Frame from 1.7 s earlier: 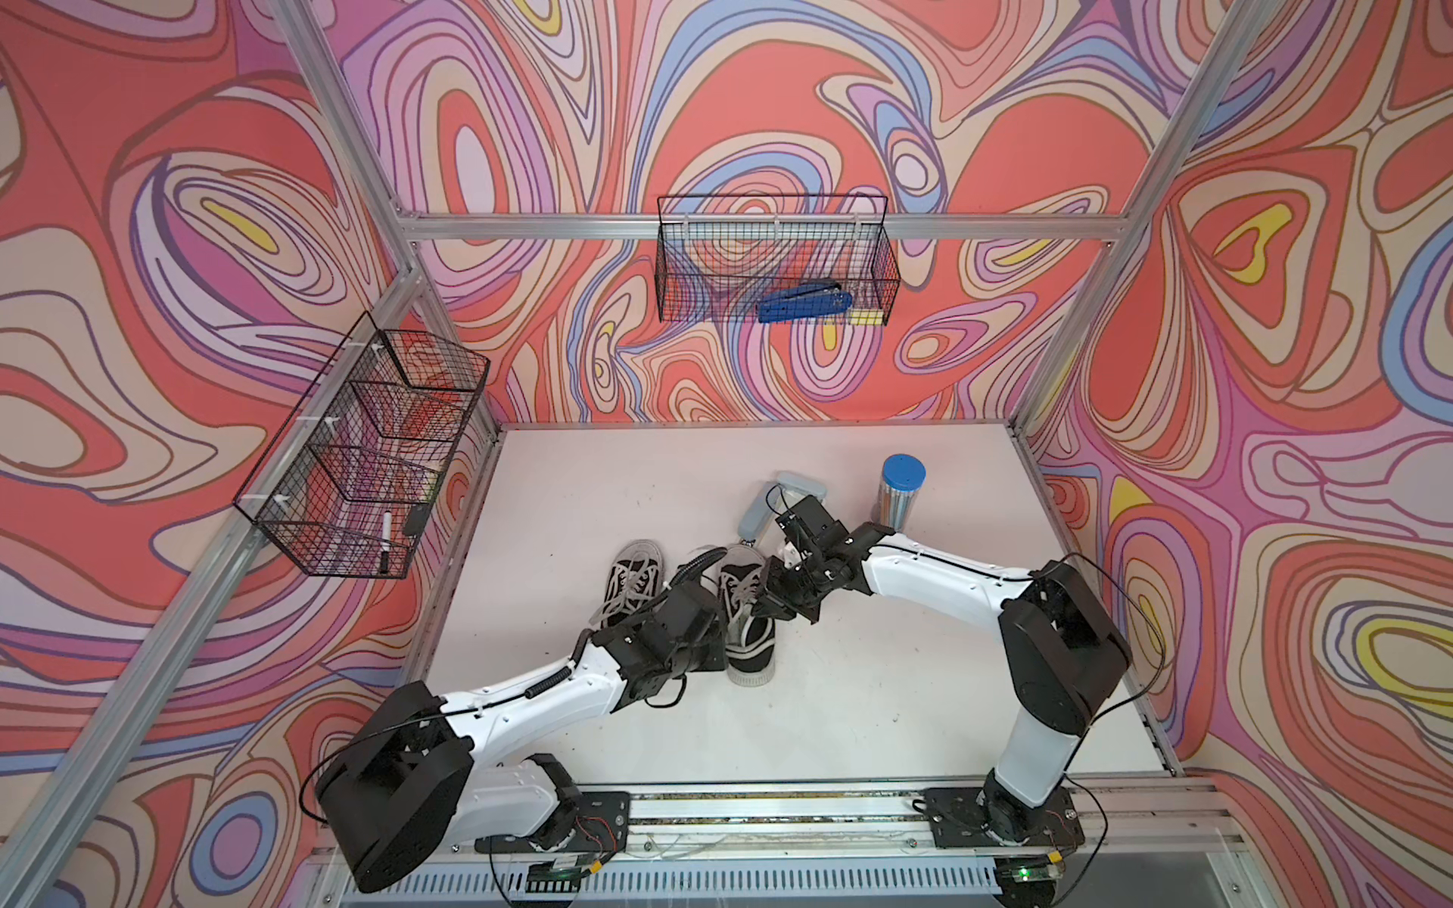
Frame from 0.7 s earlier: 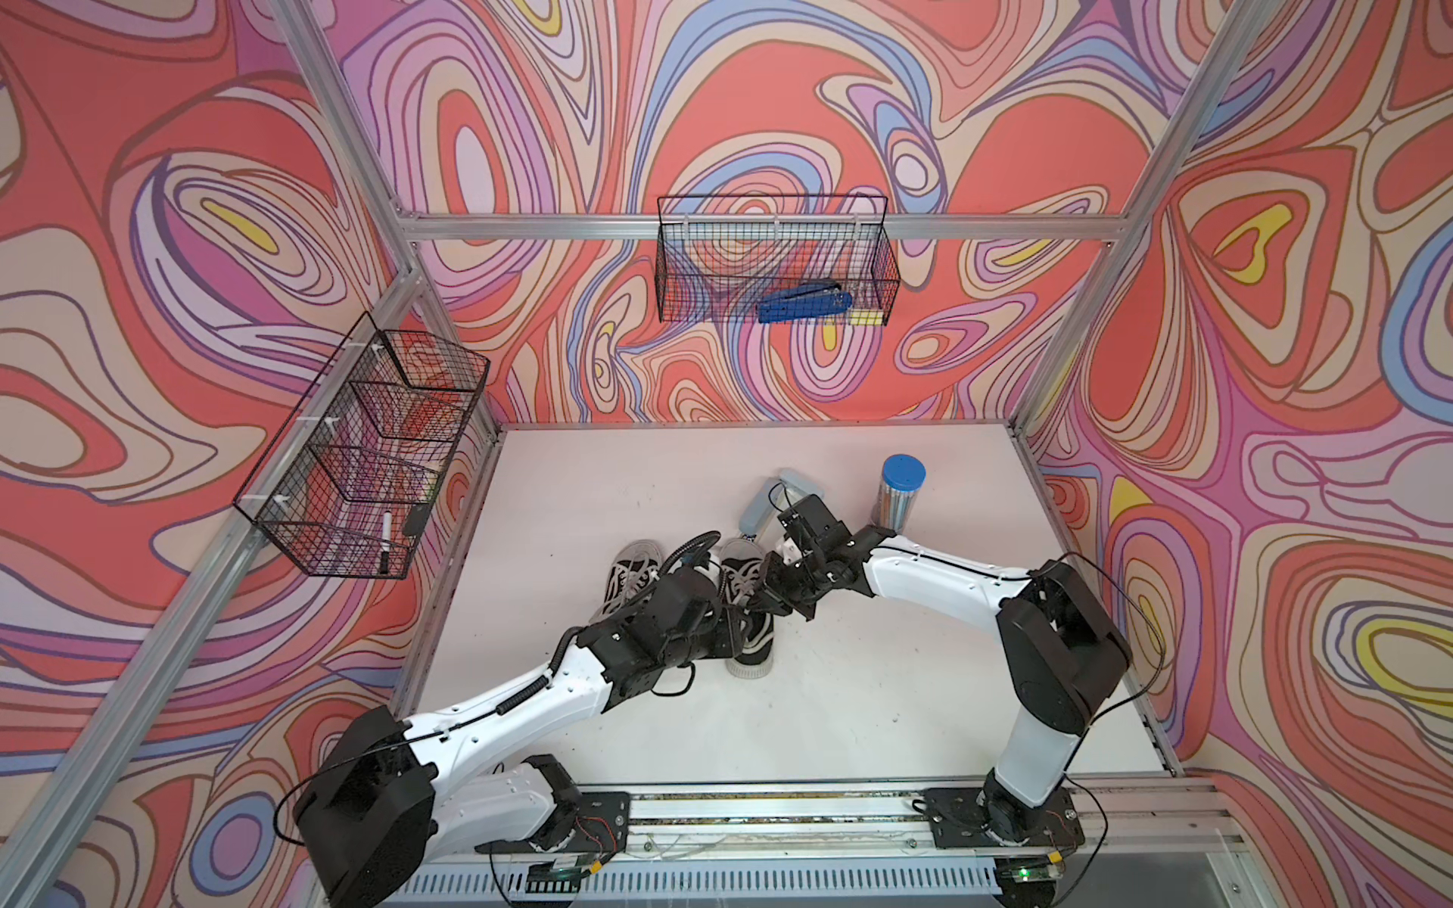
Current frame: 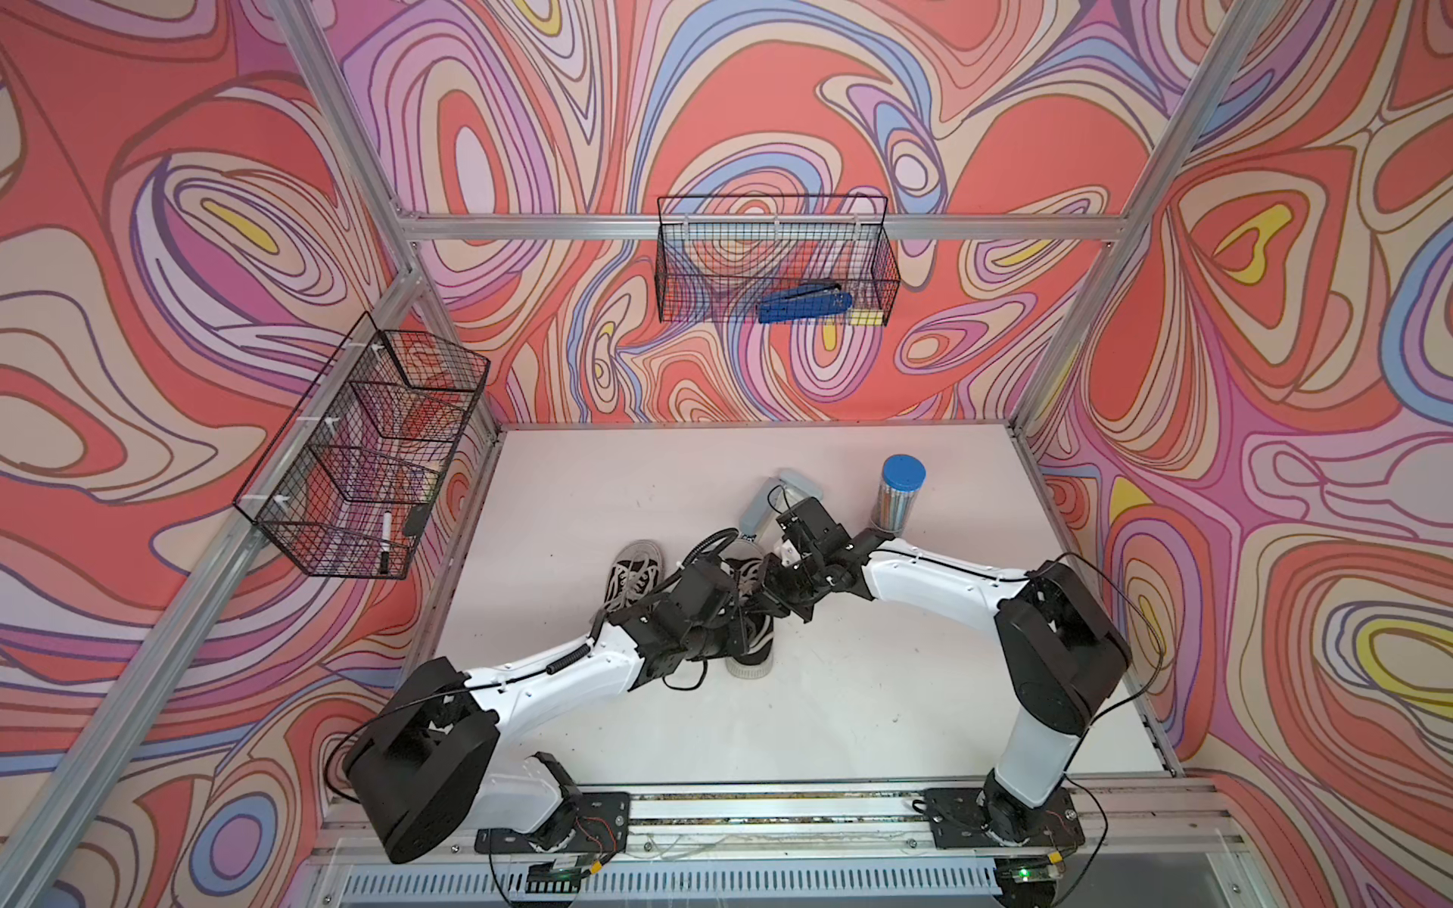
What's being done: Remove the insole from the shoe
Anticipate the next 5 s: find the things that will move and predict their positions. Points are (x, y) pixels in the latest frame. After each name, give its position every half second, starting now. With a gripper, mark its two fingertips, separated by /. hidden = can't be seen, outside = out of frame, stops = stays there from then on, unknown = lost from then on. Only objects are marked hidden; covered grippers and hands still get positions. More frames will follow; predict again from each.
robot's left gripper: (743, 632)/(756, 631) (750, 631)/(751, 631) (753, 631)/(753, 631) (752, 628)/(753, 627) (743, 616)/(743, 616) (740, 624)/(740, 623) (740, 629)/(741, 629) (744, 624)/(744, 623) (744, 622)/(744, 621) (696, 638)/(704, 628) (716, 636)/(731, 627)
robot's right gripper: (746, 607)/(747, 607) (756, 583)/(781, 594) (749, 698)/(795, 669) (732, 676)/(775, 655) (738, 671)/(770, 655) (731, 671)/(776, 648) (754, 616)/(783, 626) (752, 605)/(765, 642) (746, 615)/(748, 623) stops

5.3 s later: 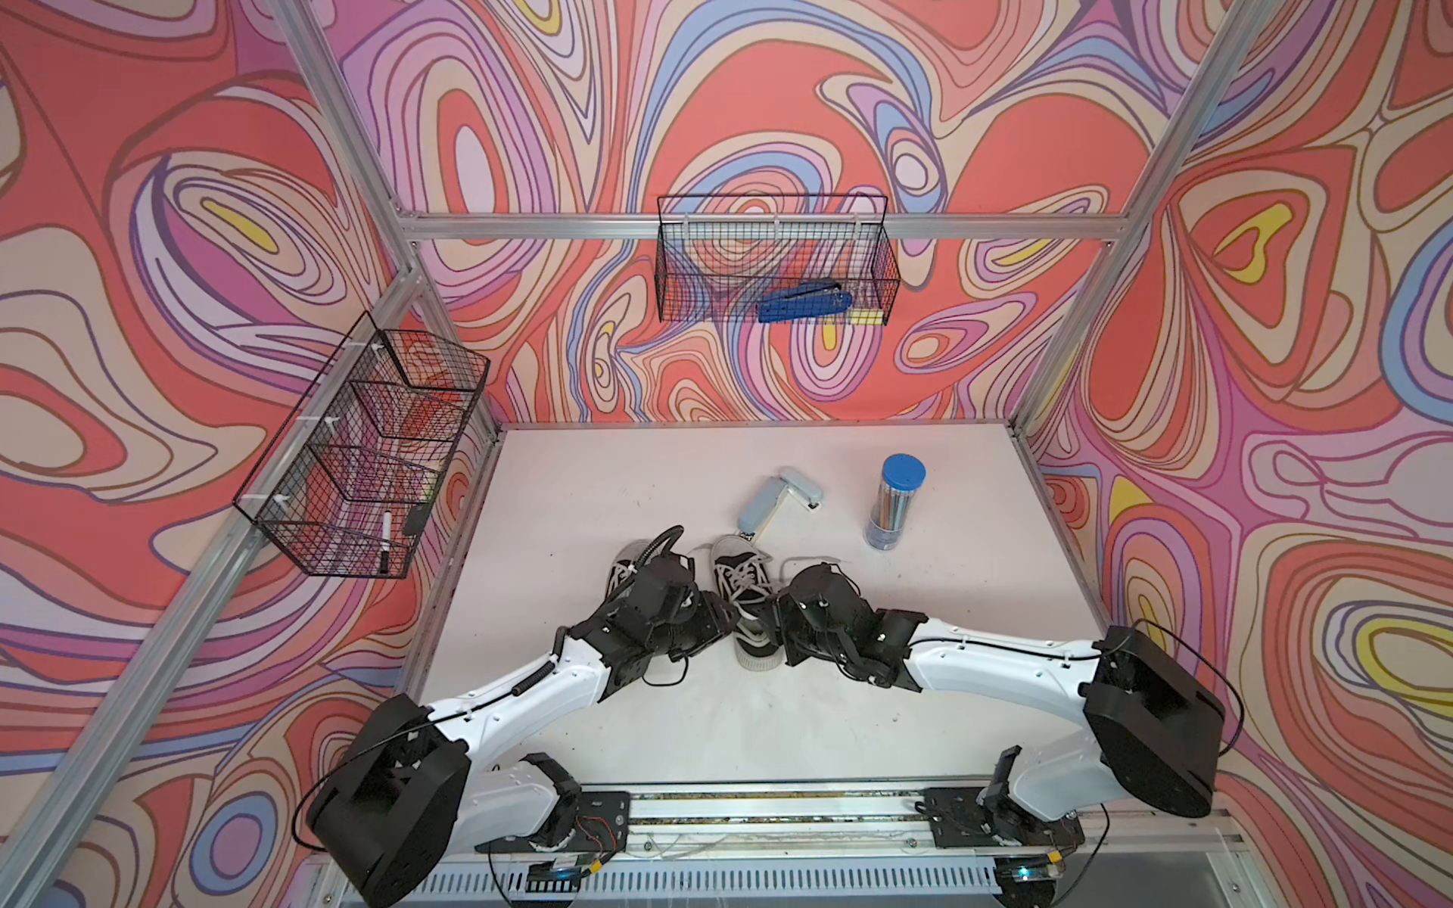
black sneaker with grey laces: (749, 602) (748, 600) (746, 599) (736, 597) (725, 593) (726, 588) stops
black insole: (751, 608) (751, 608) (752, 609) (758, 617) (795, 610) (835, 636) (842, 649) (846, 662) (849, 659) (872, 657) (890, 661)
robot's left gripper: (724, 624)/(740, 614) (729, 626)/(743, 618) (736, 623)/(736, 623) (720, 620)/(720, 619) (713, 612)/(714, 611) (716, 606)/(716, 606) (712, 602)/(712, 602) (708, 602)/(708, 602) (705, 600)/(705, 600) (703, 599)/(703, 599) (688, 591)/(699, 588)
robot's right gripper: (754, 612)/(754, 613) (753, 608)/(753, 609) (751, 612)/(752, 613) (759, 629)/(760, 630) (830, 609)/(831, 610) (853, 665)/(854, 666) (863, 703)/(903, 717) (822, 693)/(879, 680) (824, 663)/(862, 659) (873, 673)/(910, 673) (852, 634)/(903, 639)

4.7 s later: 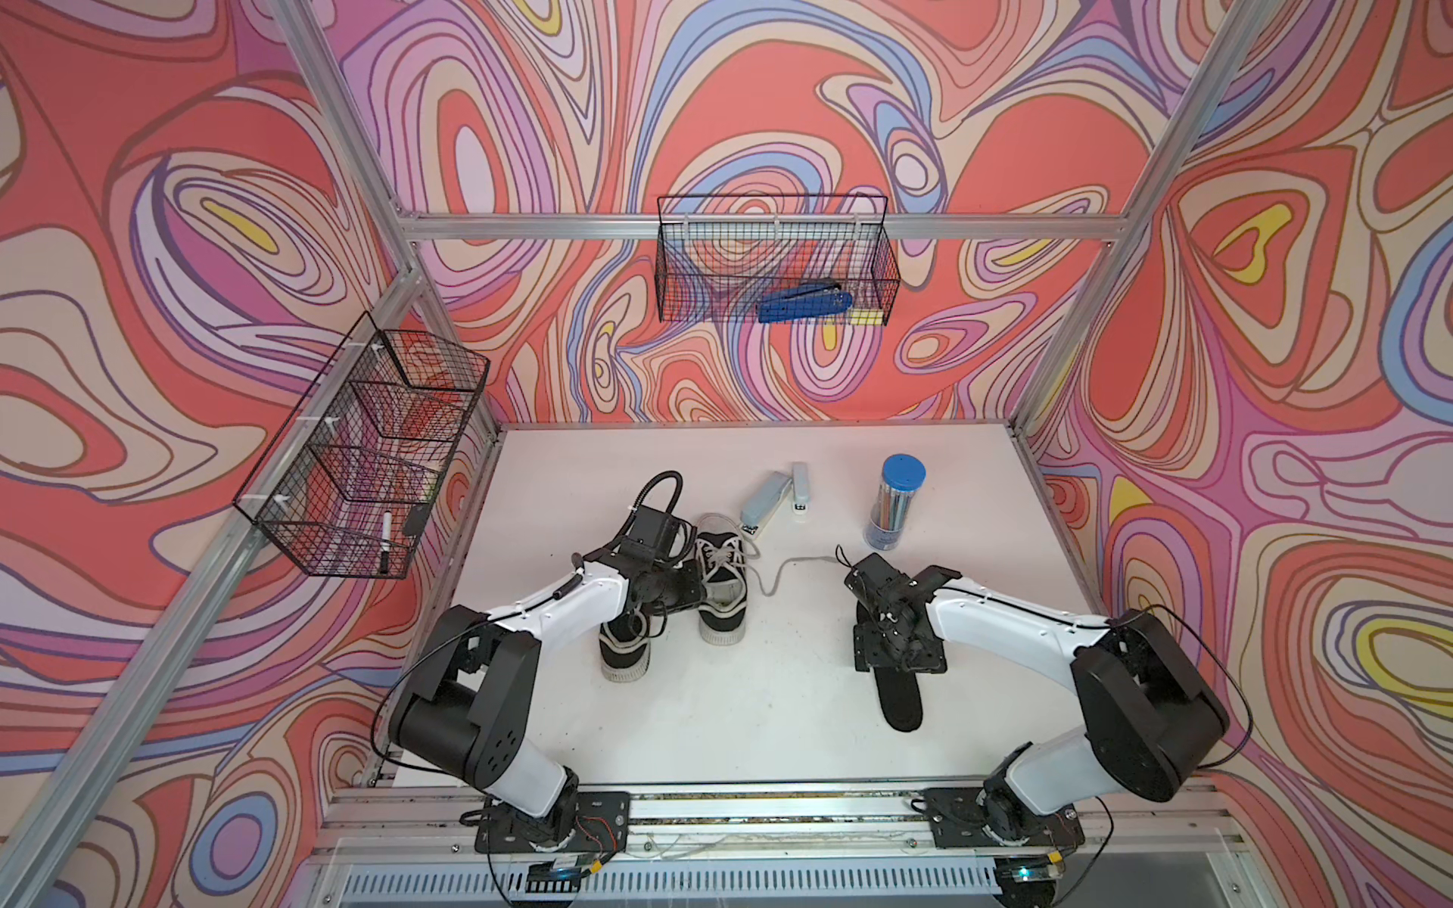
black sneaker with grey laces: (629, 608) (629, 608) (637, 618) (656, 642) (676, 667) (684, 676) stops
robot's left gripper: (704, 595)/(707, 594) (633, 586)/(643, 582) (536, 608)/(548, 598) (539, 618)/(552, 606) (589, 634)/(602, 624) (632, 652)/(647, 640) (639, 648)/(654, 636) (641, 652)/(656, 639) (646, 657)/(654, 650) stops
robot's right gripper: (866, 664)/(917, 665) (795, 613)/(835, 616) (632, 614)/(664, 612) (643, 629)/(650, 629) (707, 675)/(708, 675) (696, 651)/(717, 636) (705, 656)/(709, 636) (702, 660)/(703, 655) (697, 644)/(698, 644) (700, 615)/(700, 614) (703, 582)/(704, 581)

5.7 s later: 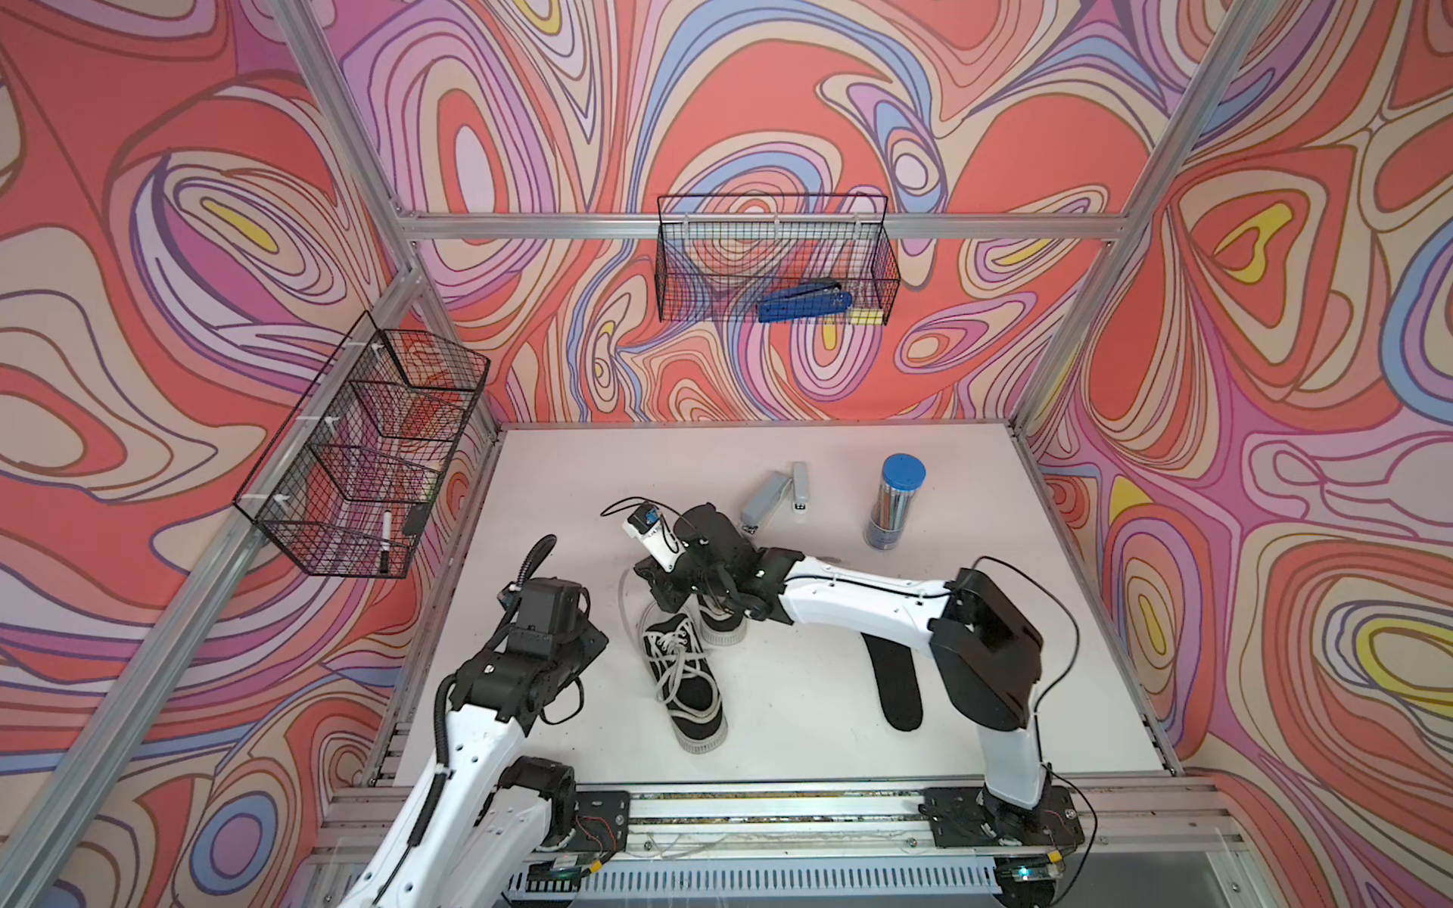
robot's left gripper: (580, 646)/(593, 633) (602, 657)/(621, 641) (635, 663)/(654, 646) stops
robot's right gripper: (636, 569)/(636, 569) (694, 592)/(703, 575) (716, 659)/(719, 639) (705, 676)/(705, 658) (699, 647)/(699, 647) (693, 635)/(695, 629) (688, 673)/(692, 655) (688, 671)/(689, 668) (687, 671)/(689, 665) (687, 667)/(687, 665) (689, 648)/(689, 647)

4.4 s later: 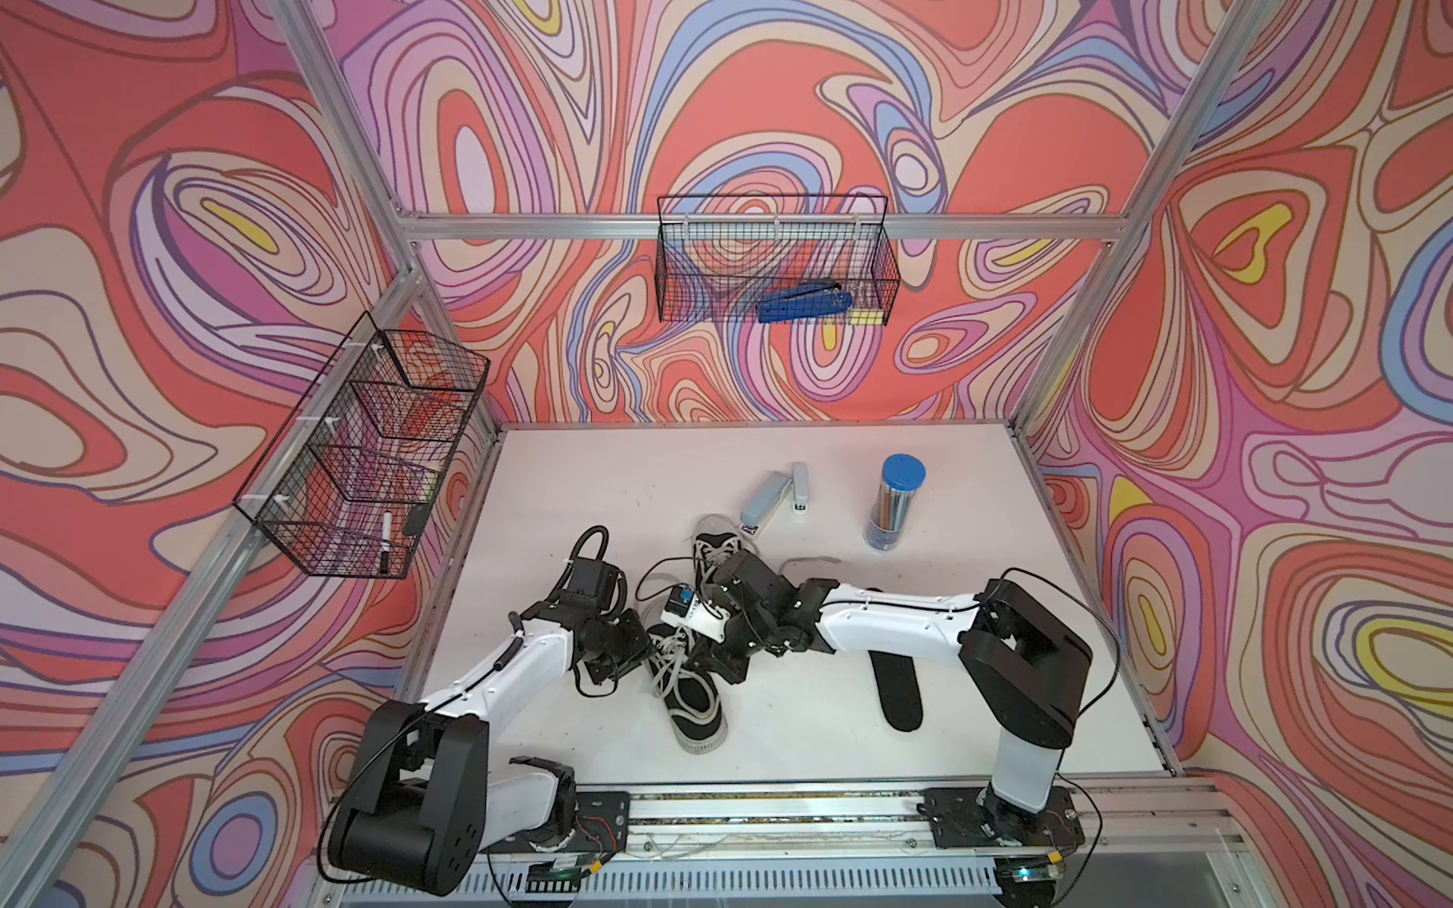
black sneaker with grey laces: (686, 676) (686, 676) (686, 675) (683, 674) (681, 674) (682, 674) (684, 674) (686, 672) (690, 646) stops
robot's left gripper: (640, 660)/(653, 650) (641, 660)/(653, 650) (641, 660)/(654, 650) (617, 646)/(635, 632) (565, 640)/(586, 622) (620, 712)/(655, 704) (649, 703)/(684, 693) (659, 696)/(674, 690) (660, 668)/(661, 668) (671, 665)/(671, 665) (673, 664)/(673, 664)
robot's right gripper: (687, 669)/(688, 665) (686, 654)/(686, 654) (691, 608)/(691, 607) (654, 582)/(655, 581) (656, 597)/(673, 578) (714, 661)/(733, 647) (696, 674)/(716, 663) (694, 682)/(708, 676) (713, 650)/(715, 650) (694, 630)/(720, 631) (668, 611)/(686, 634)

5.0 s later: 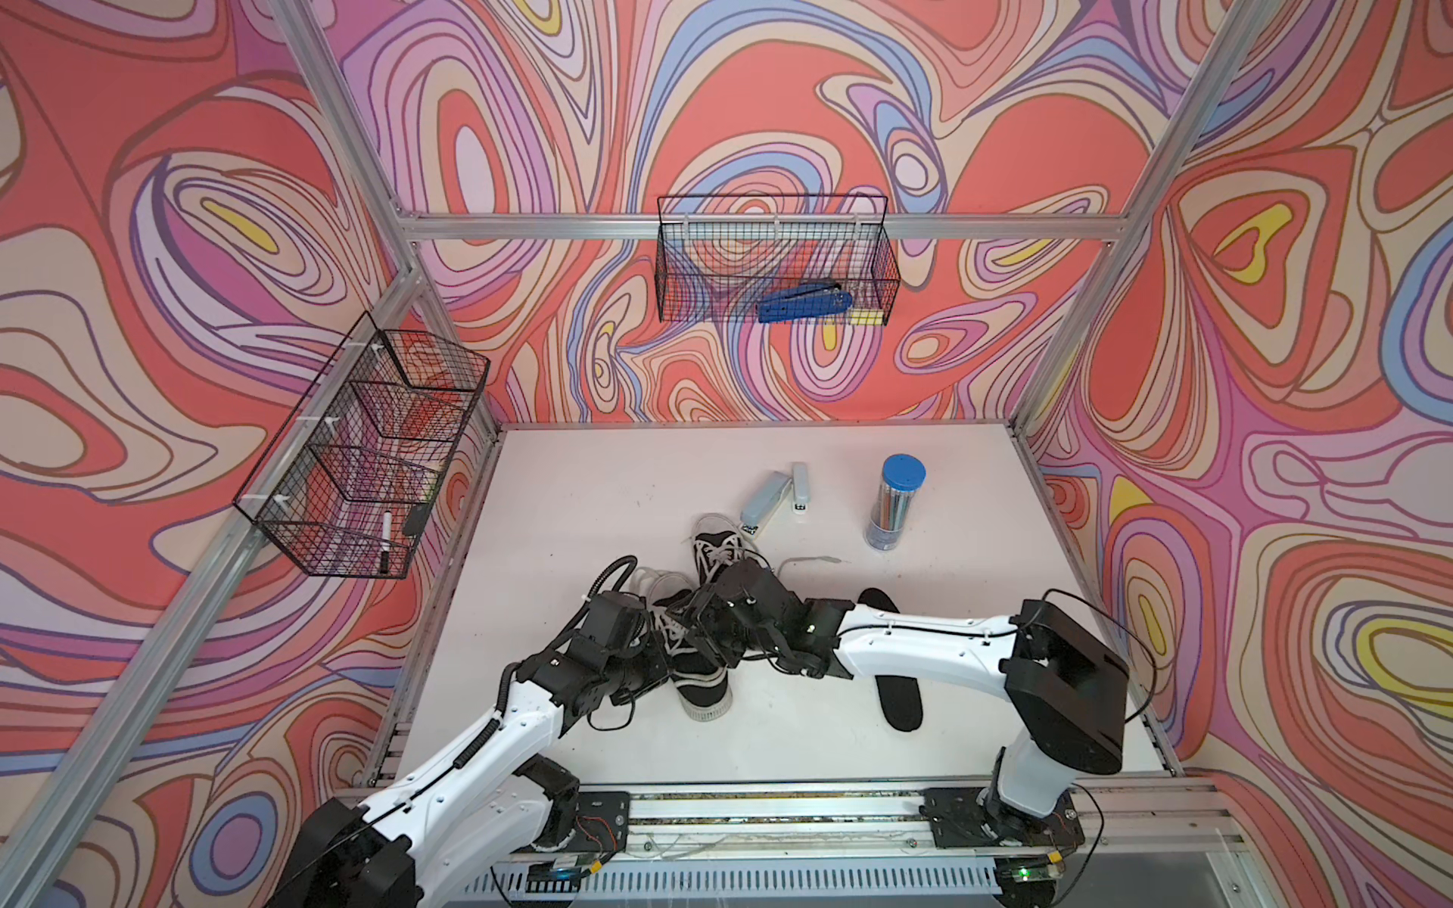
robot's right gripper: (667, 611)/(685, 635) (668, 615)/(683, 640) (666, 612)/(679, 633) (671, 612)/(684, 631) (658, 603)/(670, 622) (646, 591)/(663, 612) (662, 550)/(681, 569) (673, 549)/(693, 567) (681, 492)/(700, 509) (693, 546)/(702, 548) (680, 669)/(685, 667)

